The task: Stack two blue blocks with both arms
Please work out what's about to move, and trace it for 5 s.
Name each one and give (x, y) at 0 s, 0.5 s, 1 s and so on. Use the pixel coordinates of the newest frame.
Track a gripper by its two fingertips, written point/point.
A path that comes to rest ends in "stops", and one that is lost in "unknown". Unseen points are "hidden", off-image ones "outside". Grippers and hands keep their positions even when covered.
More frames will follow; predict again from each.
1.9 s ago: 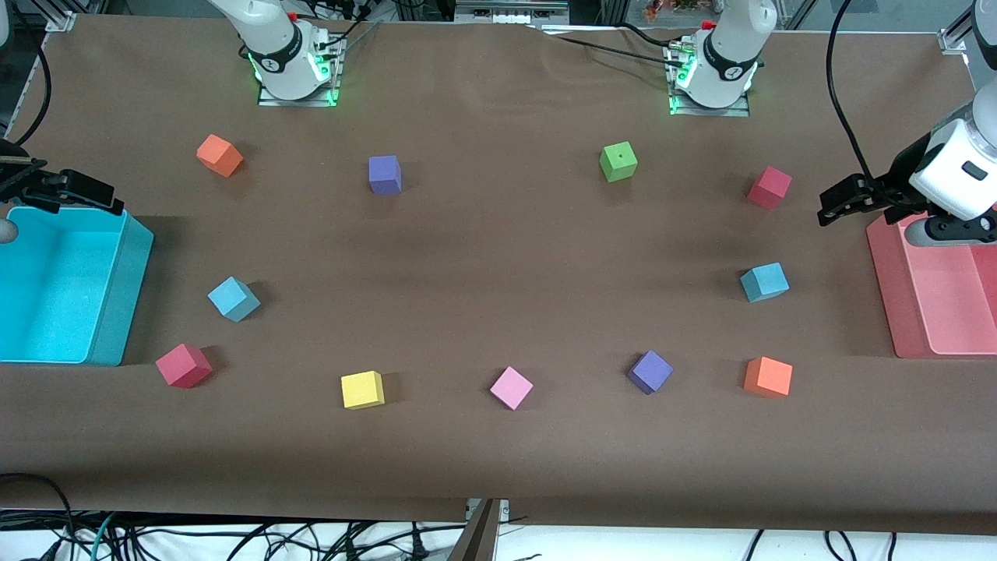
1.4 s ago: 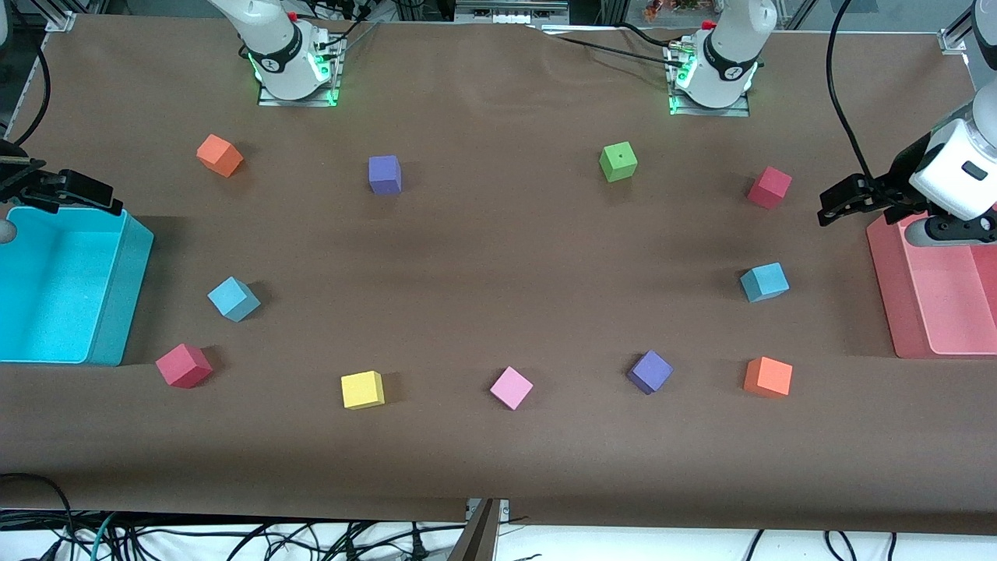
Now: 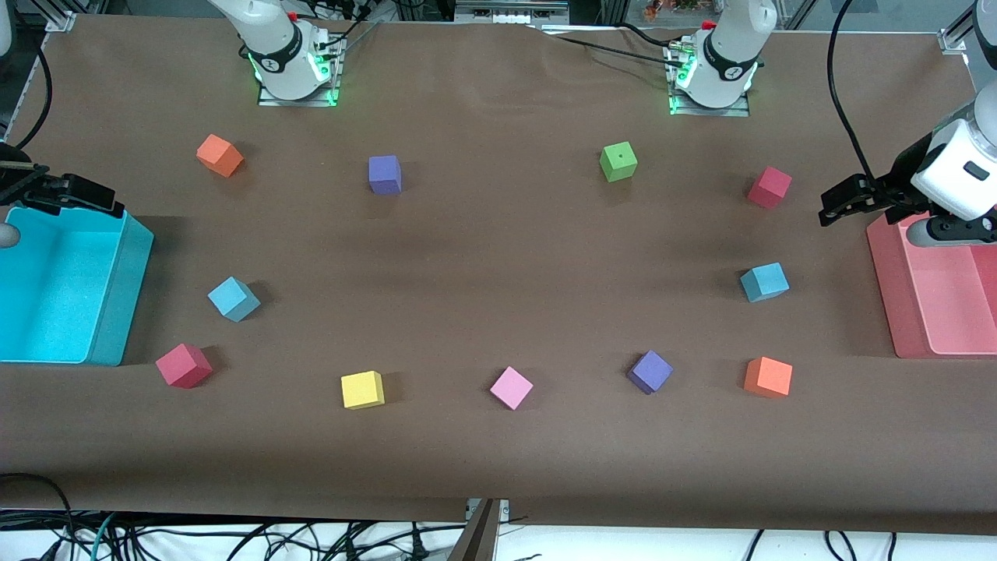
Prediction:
light blue block: (234, 299) (234, 299) (234, 299) (234, 299) (234, 299) (234, 299) (234, 299) (251, 298) (344, 293) (436, 287) (506, 268)
robot's right gripper: (63, 210)/(119, 213) (99, 234)/(150, 237) (141, 276)/(188, 271) (176, 308)/(216, 291) (205, 315)/(241, 293) (215, 315)/(249, 291) (221, 312)/(252, 289) (229, 314)/(251, 300) (312, 312)/(338, 304) (423, 286)/(451, 286) (490, 272)/(516, 273)

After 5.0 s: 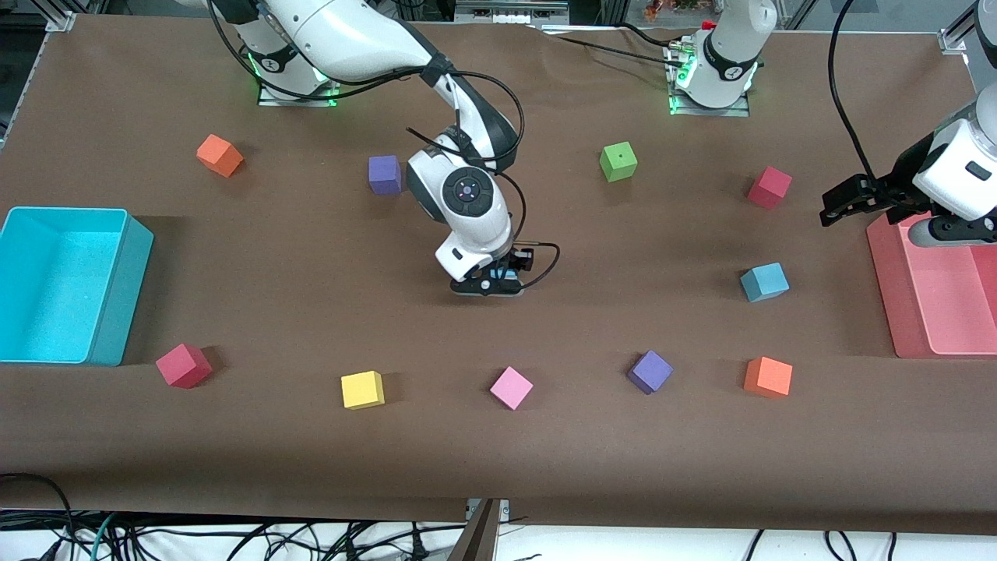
light blue block: (506, 268) (519, 260) stops
robot's left gripper: (825, 220)/(886, 217) (824, 220)/(885, 218) (824, 221)/(884, 219) (837, 225)/(897, 222) (827, 245)/(883, 240) (794, 264)/(843, 259) (768, 261)/(809, 255) (757, 278)/(795, 269) (753, 287)/(790, 278) (752, 288)/(778, 282) (753, 289)/(776, 283)
robot's right gripper: (489, 272)/(515, 273) (510, 262)/(535, 263) (505, 261)/(545, 263) (469, 284)/(512, 271) (433, 318)/(465, 285) (435, 310)/(459, 272) (435, 305)/(448, 263) (462, 307)/(460, 264) (477, 293)/(469, 252) (495, 290)/(487, 250) (499, 286)/(491, 247)

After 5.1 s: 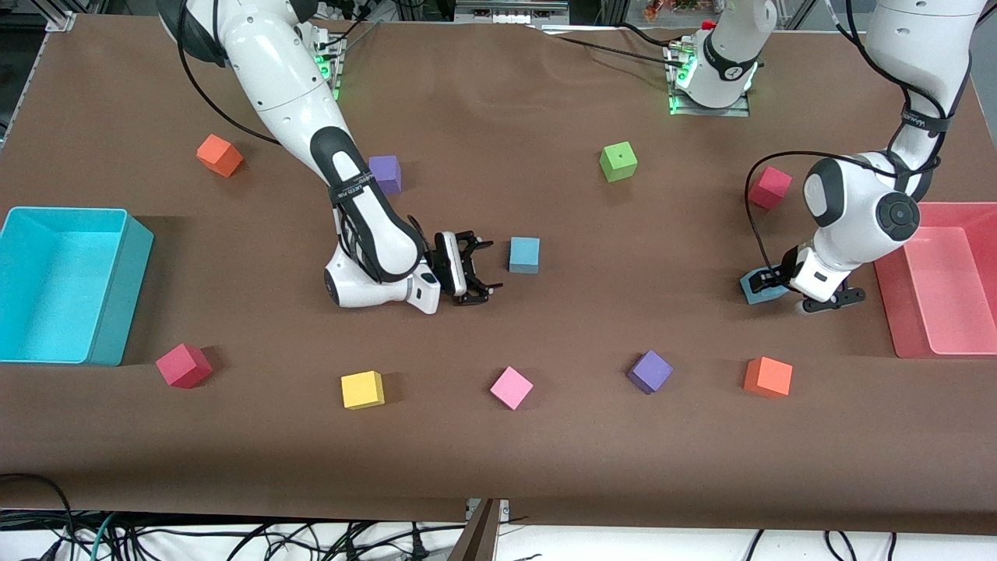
light blue block: (765, 282) (704, 265) (643, 247) (589, 240) (540, 241) (528, 242) stops
robot's left gripper: (753, 289)/(776, 284) (754, 272)/(780, 268) (653, 247)/(680, 240) (552, 251)/(577, 242) (510, 241)/(533, 230) (512, 244)/(535, 234) (513, 246)/(537, 237) (510, 248)/(541, 236) (508, 253)/(546, 238) (528, 233)/(571, 216) (582, 223)/(633, 208)
robot's right gripper: (501, 285)/(492, 246) (503, 278)/(494, 240) (504, 278)/(495, 240) (505, 280)/(496, 241) (505, 280)/(496, 242) (508, 283)/(500, 244) (508, 284)/(500, 245) (507, 284)/(499, 245) (507, 284)/(499, 245) (479, 304)/(471, 265) (429, 342)/(425, 297)

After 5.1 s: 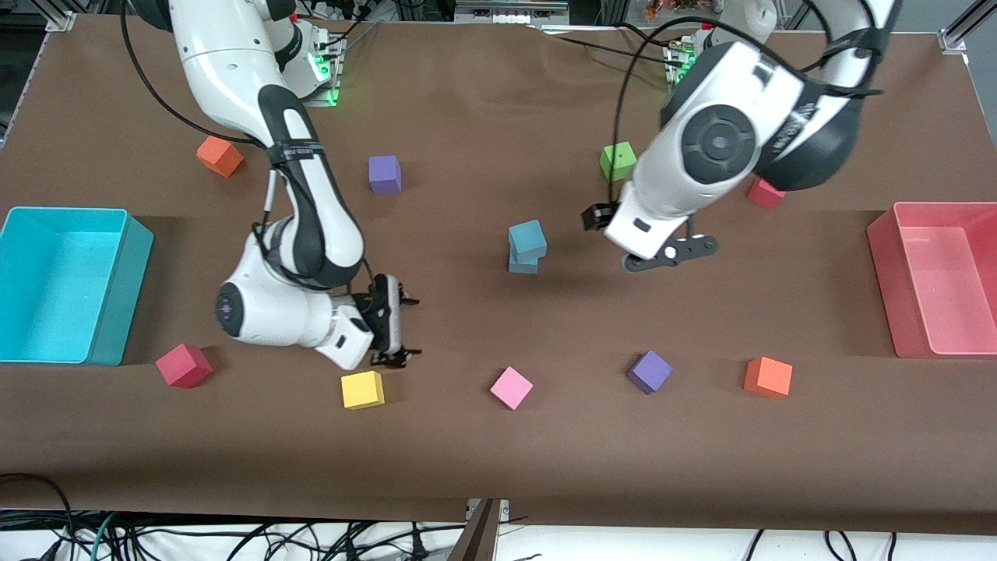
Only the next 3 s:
robot's left gripper: (595, 223)/(646, 211) (688, 202)/(746, 211) (789, 189)/(848, 205) (797, 171)/(856, 183) (803, 162)/(863, 173) (817, 160)/(878, 170) (820, 162)/(881, 171)
robot's right gripper: (419, 349)/(417, 304) (333, 396)/(340, 346) (213, 414)/(236, 365) (66, 407)/(122, 370) (84, 340)/(141, 330) (79, 258)/(136, 254) (73, 209)/(130, 209)

